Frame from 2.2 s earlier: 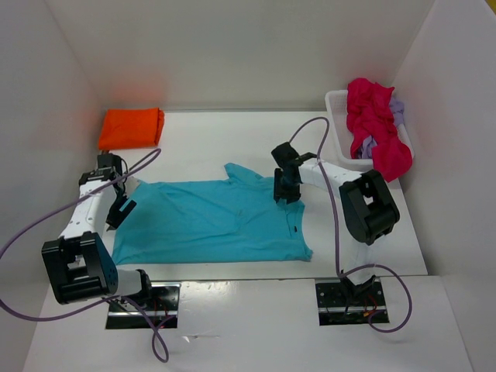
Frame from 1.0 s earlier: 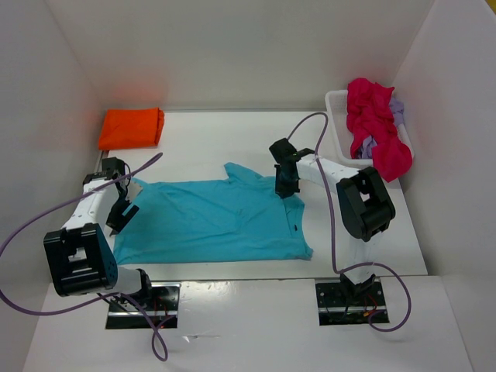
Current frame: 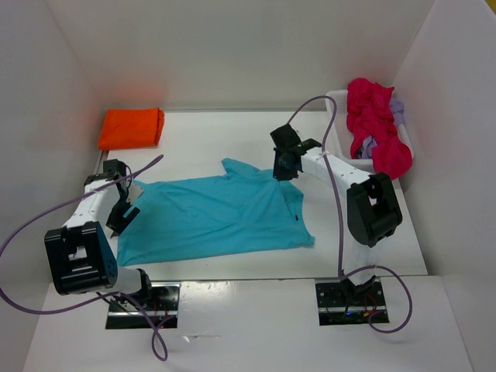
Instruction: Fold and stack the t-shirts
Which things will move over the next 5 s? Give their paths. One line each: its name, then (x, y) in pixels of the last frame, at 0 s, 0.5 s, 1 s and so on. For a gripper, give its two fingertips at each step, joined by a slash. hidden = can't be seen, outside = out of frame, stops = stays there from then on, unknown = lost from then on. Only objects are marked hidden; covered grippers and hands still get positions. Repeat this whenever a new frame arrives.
teal t-shirt: (214, 213) (214, 213) (214, 213) (214, 213) (213, 214) (211, 220) (211, 232) (211, 236) (211, 236) (211, 237) (211, 241)
robot's left gripper: (90, 222)/(111, 236) (90, 224)/(111, 237) (104, 240)/(124, 251) (106, 246)/(126, 257) (120, 255)/(124, 257) (116, 256)/(117, 256) (103, 269)/(111, 274) (92, 190)/(113, 198) (124, 185)/(143, 189) (133, 190)/(138, 192) (130, 198)/(130, 198)
robot's right gripper: (279, 178)/(279, 178) (275, 180)/(294, 184) (298, 228)/(317, 240) (301, 243)/(312, 252) (303, 244)/(303, 244) (297, 263)/(297, 263) (284, 261)/(305, 274) (233, 179)/(254, 183) (231, 180)/(250, 178) (238, 185)/(242, 185) (249, 186)/(249, 186)

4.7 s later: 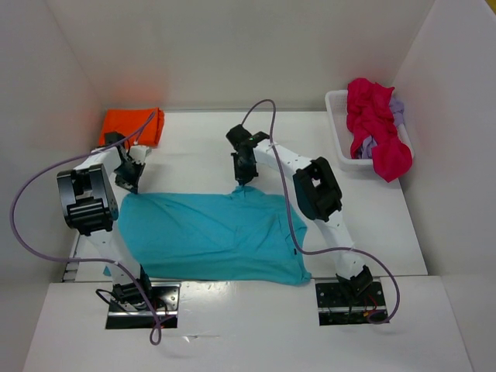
teal t-shirt: (211, 237) (211, 243) (211, 246) (211, 246) (211, 246) (211, 245) (211, 245) (210, 246) stops
robot's left gripper: (136, 192)/(136, 192) (126, 202)/(126, 202) (126, 219)/(126, 219) (128, 218)/(128, 218) (130, 220)/(130, 220) (130, 221)/(130, 221) (126, 209)/(126, 209) (123, 211)/(123, 211) (124, 214)/(124, 214) (125, 225)/(125, 225) (123, 226)/(124, 227)
robot's right gripper: (241, 185)/(241, 185) (245, 202)/(245, 202) (247, 251)/(257, 250) (229, 205)/(237, 204) (236, 213)/(242, 211) (242, 212)/(242, 212) (264, 202)/(264, 202) (278, 230)/(278, 230) (282, 254)/(282, 254) (282, 261)/(282, 261) (281, 260)/(281, 260)

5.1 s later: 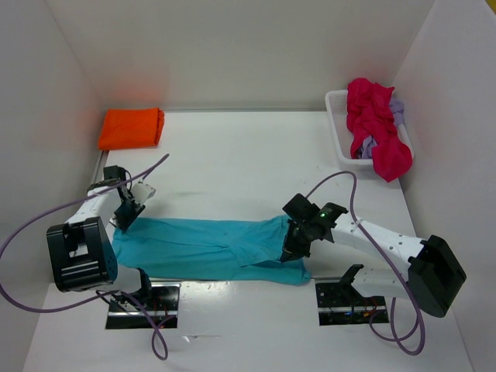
robot's left gripper: (117, 226)/(125, 231) (121, 191)/(132, 202) (237, 226)/(232, 241) (246, 256)/(241, 263) (245, 263)/(240, 268) (242, 264)/(241, 264) (236, 255)/(236, 255) (228, 258)/(228, 258) (227, 246)/(218, 260) (151, 193)/(160, 210) (105, 208)/(122, 219)
robot's right gripper: (281, 260)/(281, 260) (282, 261)/(282, 261) (280, 256)/(280, 256) (276, 253)/(276, 253) (274, 249)/(274, 249) (274, 249)/(274, 249) (276, 242)/(276, 242) (272, 267)/(272, 267) (272, 255)/(281, 259) (299, 213)/(308, 220) (293, 217)/(301, 221)

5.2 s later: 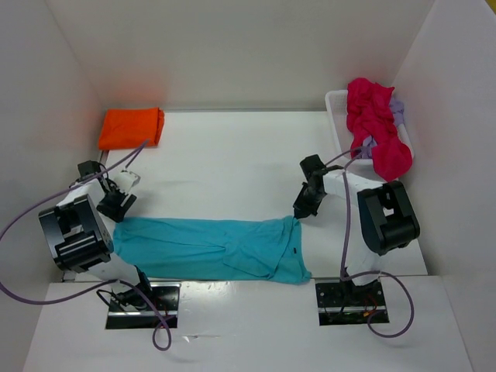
teal t-shirt: (210, 250) (215, 218) (222, 196) (221, 196) (223, 193) (231, 181) (231, 181) (231, 181) (230, 181) (240, 187) (248, 194)
robot's left gripper: (105, 209)/(121, 219) (94, 212)/(112, 220) (114, 202)/(131, 212) (137, 210)/(151, 223) (134, 210)/(150, 223) (134, 209)/(152, 221) (150, 207)/(166, 220) (145, 200)/(163, 213) (145, 199)/(163, 213) (168, 196)/(180, 216) (178, 205)/(183, 229)
robot's right gripper: (295, 218)/(295, 218) (280, 148)/(280, 148) (269, 120)/(292, 125) (295, 155)/(308, 161) (289, 158)/(292, 159) (268, 127)/(289, 130) (233, 169)/(254, 168) (210, 239)/(224, 239) (213, 250)/(214, 250) (248, 261)/(248, 261) (260, 256)/(272, 256)

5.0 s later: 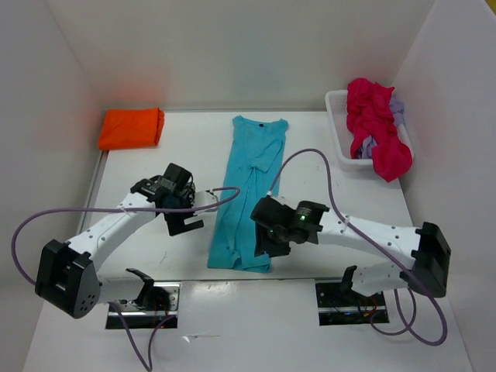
robot's left gripper: (177, 205)/(183, 230) (174, 209)/(186, 229) (176, 212)/(188, 231) (176, 212)/(188, 231) (176, 213)/(188, 232) (176, 213)/(188, 232) (178, 213)/(189, 232) (180, 213)/(191, 233) (191, 206)/(200, 228) (208, 217)/(198, 241) (222, 235)/(201, 250)
robot's right gripper: (256, 254)/(269, 255) (233, 254)/(245, 251) (230, 257)/(237, 256) (237, 260)/(237, 260) (234, 273)/(234, 273) (248, 276)/(251, 276) (247, 254)/(250, 254) (243, 241)/(246, 241) (247, 212)/(249, 212) (249, 207)/(258, 209) (273, 242)/(283, 246)

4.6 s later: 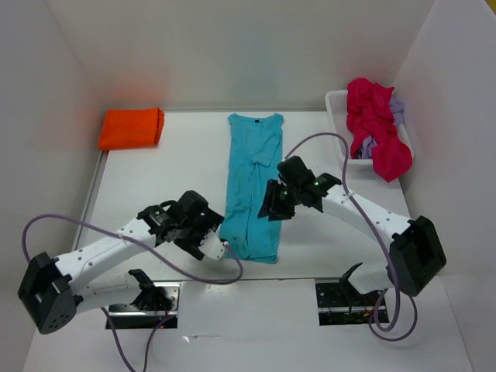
teal t-shirt: (252, 189) (252, 189) (252, 189) (252, 189) (252, 189) (253, 186) (254, 180) (254, 175) (254, 173) stops
robot's left gripper: (209, 216)/(196, 239) (222, 240)/(201, 253) (230, 236)/(210, 247) (228, 247)/(214, 253) (221, 253)/(221, 253) (220, 261)/(220, 261) (220, 242)/(220, 242) (231, 193)/(231, 193) (235, 174)/(235, 174) (236, 171)/(236, 171) (230, 171)/(230, 171)
robot's right gripper: (259, 216)/(268, 219) (275, 247)/(284, 250) (266, 254)/(275, 257) (265, 257)/(274, 260) (271, 262)/(271, 262) (275, 269)/(275, 269) (272, 252)/(272, 252) (277, 203)/(277, 203) (279, 190)/(279, 190) (279, 182)/(286, 185) (286, 170)/(293, 173)

